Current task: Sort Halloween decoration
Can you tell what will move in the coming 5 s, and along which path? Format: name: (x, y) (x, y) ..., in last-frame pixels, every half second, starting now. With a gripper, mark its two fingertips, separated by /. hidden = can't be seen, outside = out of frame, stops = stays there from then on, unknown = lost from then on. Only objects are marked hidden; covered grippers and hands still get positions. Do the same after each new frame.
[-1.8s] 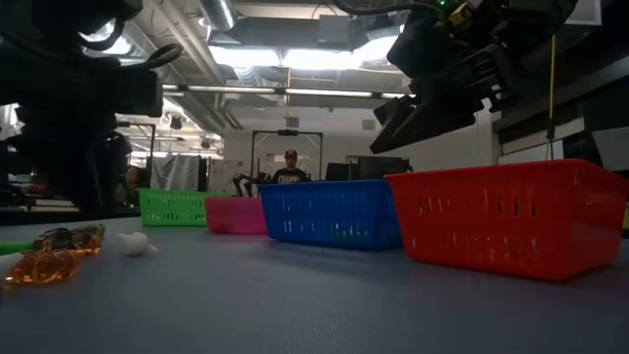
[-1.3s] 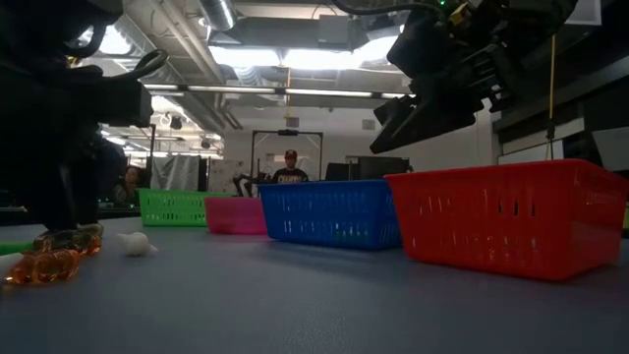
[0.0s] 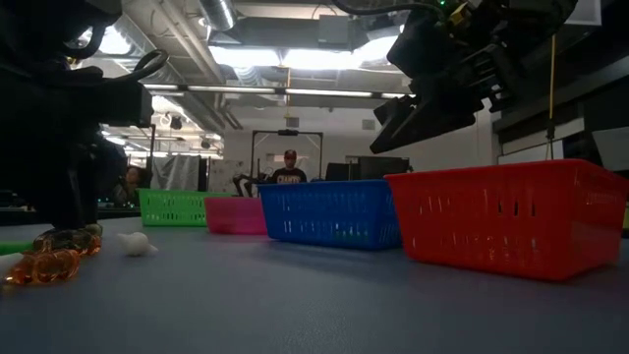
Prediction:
small beige decoration: (93, 232) (93, 232) (93, 232) (95, 233) (97, 234) (115, 226) (142, 212) (221, 177) (250, 165) (251, 165) hidden
robot's left gripper: (90, 234)/(78, 236) (89, 234)/(79, 236) (89, 234)/(79, 236) (89, 234)/(79, 236) (86, 235)/(82, 235) (87, 234)/(83, 235) (124, 220)/(121, 220) (216, 181)/(217, 181) (244, 169)/(246, 169) stops

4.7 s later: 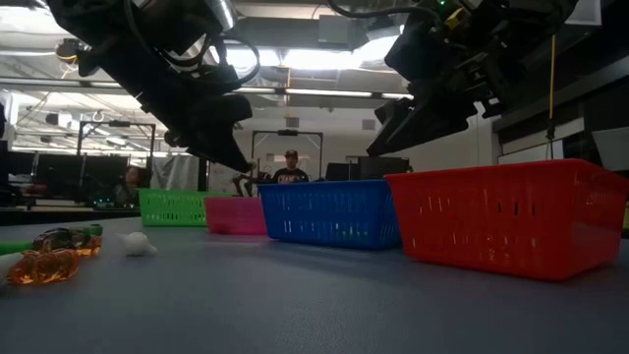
robot's right gripper: (385, 141)/(369, 147) (384, 141)/(369, 146) (391, 141)/(384, 140) (428, 177)/(419, 175) (432, 212)/(423, 212) (429, 235)/(420, 232) (429, 237)/(420, 234) (428, 237)/(422, 234) (428, 236)/(423, 235) (427, 213)/(422, 213) (456, 131)/(448, 144)

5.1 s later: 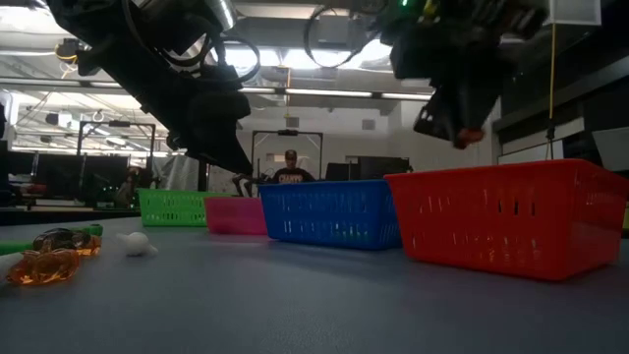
translucent orange decoration: (470, 137) (529, 131) (526, 135) hidden hidden hidden hidden hidden hidden hidden hidden
robot's left gripper: (242, 172)/(250, 172) (242, 172)/(250, 172) (242, 172)/(250, 172) (242, 172)/(250, 172) (242, 172)/(250, 172) (246, 170)/(253, 169) (285, 118)/(286, 112) (254, 127)/(250, 116) (158, 201)/(154, 191) (66, 226)/(63, 214) (52, 234)/(59, 229)
robot's right gripper: (473, 124)/(462, 139) (536, 123)/(513, 137) (532, 128)/(509, 140) (537, 125)/(499, 145) (538, 125)/(491, 149) stops

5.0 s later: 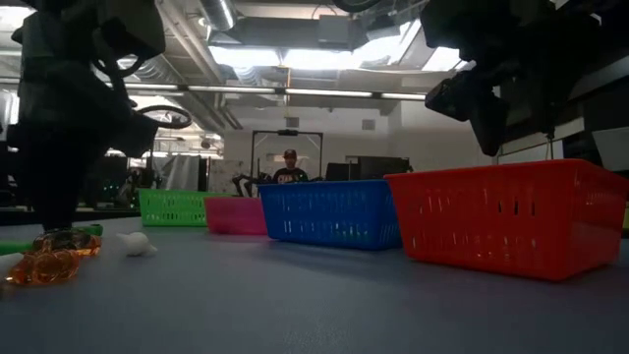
small green decoration: (88, 231) (88, 231) (88, 231) (87, 231) (91, 221) (130, 198) (177, 172) (224, 147) (247, 116) (266, 84) (287, 97)
robot's left gripper: (52, 234)/(59, 229) (77, 233)/(87, 229) (78, 238)/(87, 235) (75, 240)/(78, 239) (84, 227)/(87, 225) (179, 190)/(182, 184) (227, 185)/(229, 181) (238, 150)/(241, 147) (238, 133)/(241, 129) (265, 94)/(267, 89) (295, 95)/(297, 89)

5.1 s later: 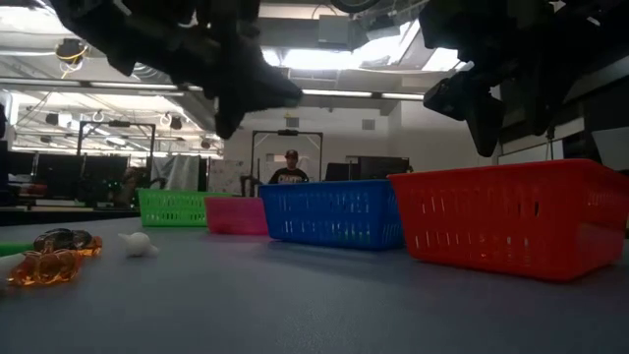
small green decoration: (292, 101) (294, 139) hidden hidden hidden hidden hidden hidden hidden hidden hidden
robot's left gripper: (298, 104)/(300, 98) (299, 155)/(302, 148) stops
robot's right gripper: (530, 128)/(485, 150) (517, 136)/(482, 153) (454, 152)/(435, 160) (442, 185)/(431, 189) (426, 208)/(416, 205) (411, 211)/(413, 206) (403, 206)/(416, 206) (410, 232)/(423, 229) (409, 230)/(418, 228) (411, 231)/(416, 230) (417, 230)/(421, 230)

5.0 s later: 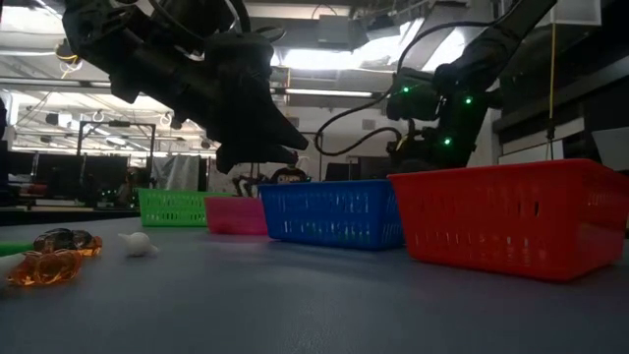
robot's left gripper: (298, 160)/(304, 146) (299, 158)/(306, 144) (300, 158)/(306, 144) (299, 158)/(306, 144) (299, 158)/(306, 145) (299, 158)/(306, 145) (300, 158)/(306, 145) (303, 98)/(303, 83) (288, 30)/(278, 8) (205, 28)/outside (179, 125)/(140, 112)
robot's right gripper: (417, 230)/(421, 230) (439, 194)/(442, 198) (500, 119)/(496, 134) outside outside outside outside outside outside stops

